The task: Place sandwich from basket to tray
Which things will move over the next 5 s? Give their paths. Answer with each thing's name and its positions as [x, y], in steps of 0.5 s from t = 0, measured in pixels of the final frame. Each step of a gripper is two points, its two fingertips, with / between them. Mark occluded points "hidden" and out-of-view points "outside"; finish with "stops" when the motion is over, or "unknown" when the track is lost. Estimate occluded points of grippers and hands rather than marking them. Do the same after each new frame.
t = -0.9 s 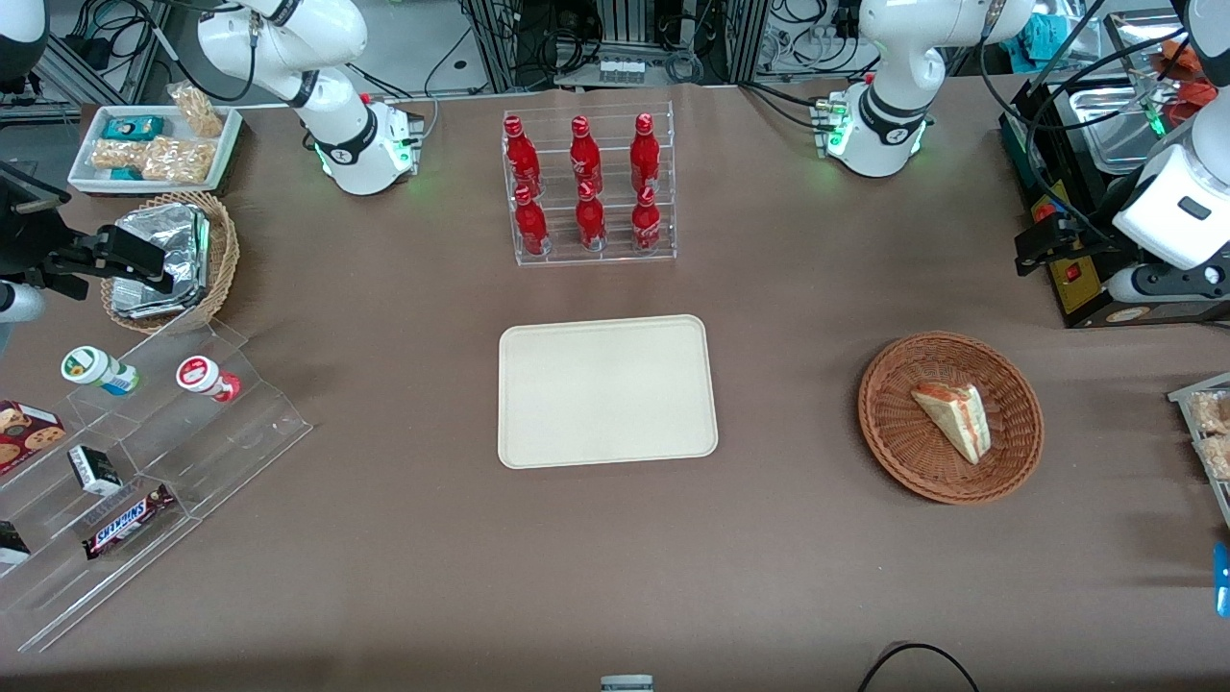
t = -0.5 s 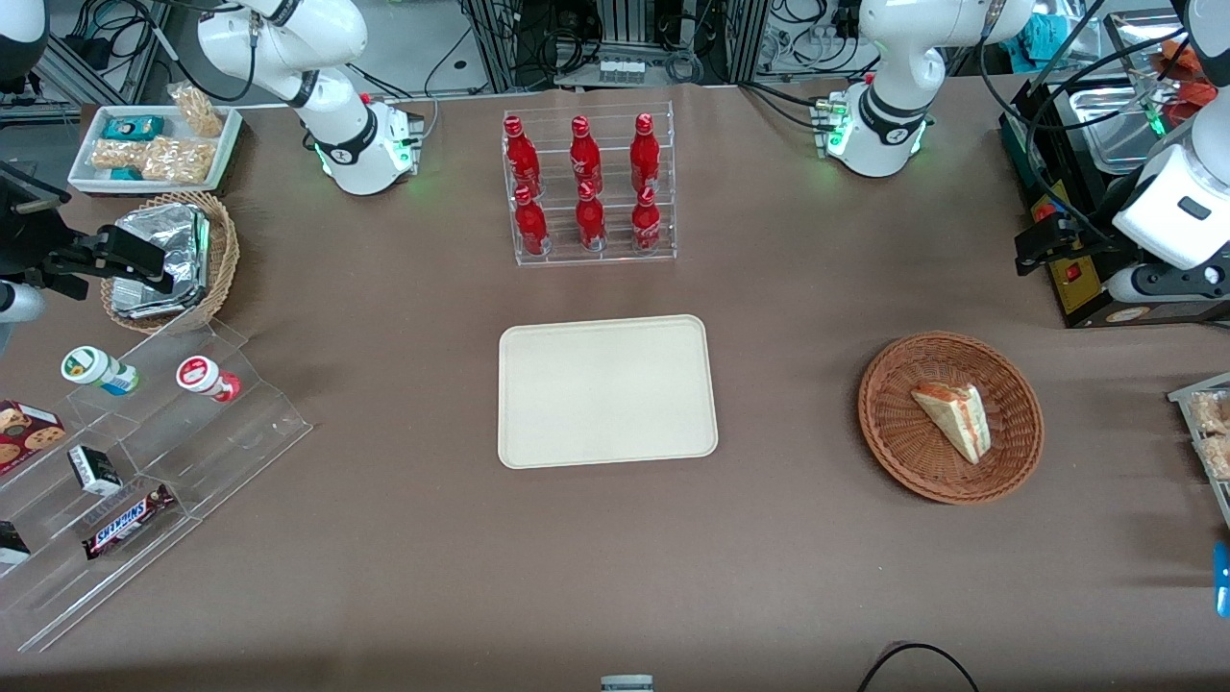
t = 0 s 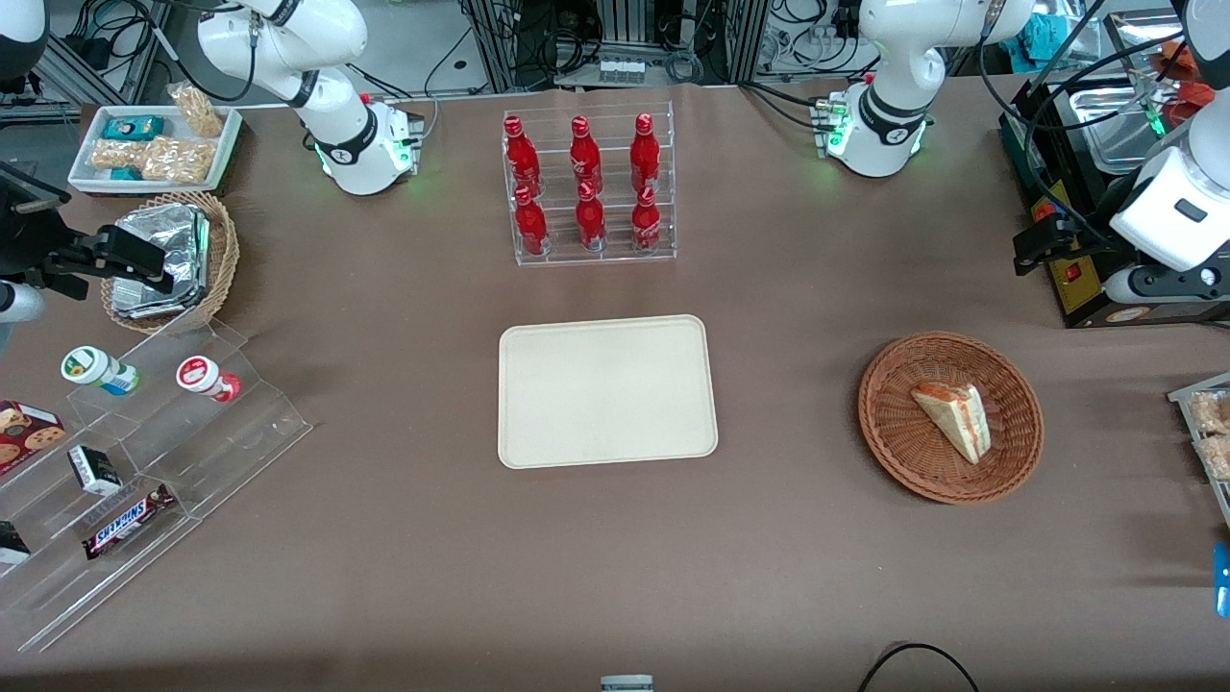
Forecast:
wedge sandwich: [955, 417] [955, 417] [955, 417] [955, 417] [955, 417] [952, 412] [866, 404] [721, 404] [620, 396] [610, 396] [607, 396]
gripper: [1019, 269]/[1099, 266] [993, 296]/[1066, 293] [963, 358]/[1024, 353] [965, 396]/[1013, 375] [943, 421]/[976, 389] [945, 405]/[956, 396] [874, 379]/[884, 377] [714, 375]/[723, 374] [610, 372]/[618, 370] [599, 376]/[607, 374] [580, 379]/[613, 373]

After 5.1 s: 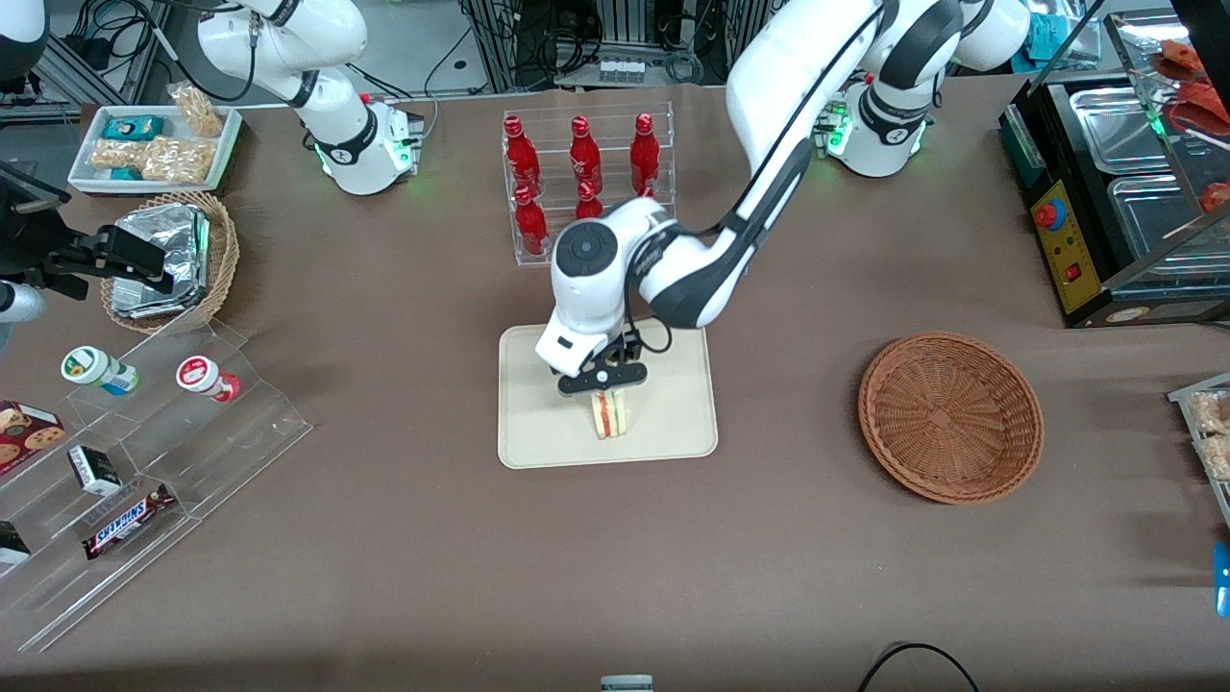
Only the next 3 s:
gripper: [575, 376]/[615, 369] [628, 339]/[686, 325] [745, 349]/[806, 335] [842, 325]/[909, 319] [926, 289]/[997, 289] [994, 288]/[1071, 281] [1033, 282]/[1112, 279]

